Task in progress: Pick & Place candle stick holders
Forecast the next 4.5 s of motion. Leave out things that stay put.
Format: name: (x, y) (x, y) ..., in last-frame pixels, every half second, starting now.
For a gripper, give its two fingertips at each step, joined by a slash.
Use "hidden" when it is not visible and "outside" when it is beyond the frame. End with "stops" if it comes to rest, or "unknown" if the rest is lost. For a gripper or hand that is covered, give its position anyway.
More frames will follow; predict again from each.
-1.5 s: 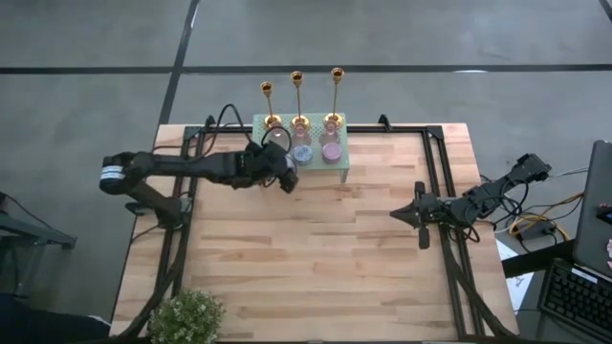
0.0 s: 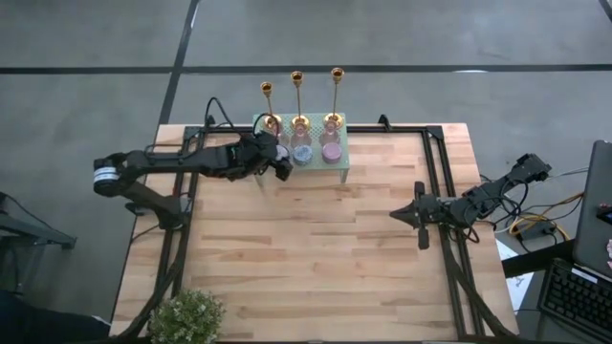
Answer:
robot's left gripper: (272, 144)/(289, 156) (266, 143)/(279, 156) (285, 185)/(285, 186) (269, 202)/(269, 203) (253, 207)/(253, 208) (248, 201)/(248, 201) stops
robot's right gripper: (390, 215)/(390, 215) (390, 214)/(390, 214) (390, 205)/(390, 205) (399, 201)/(399, 201) (396, 204)/(396, 204) (392, 208)/(392, 208) stops

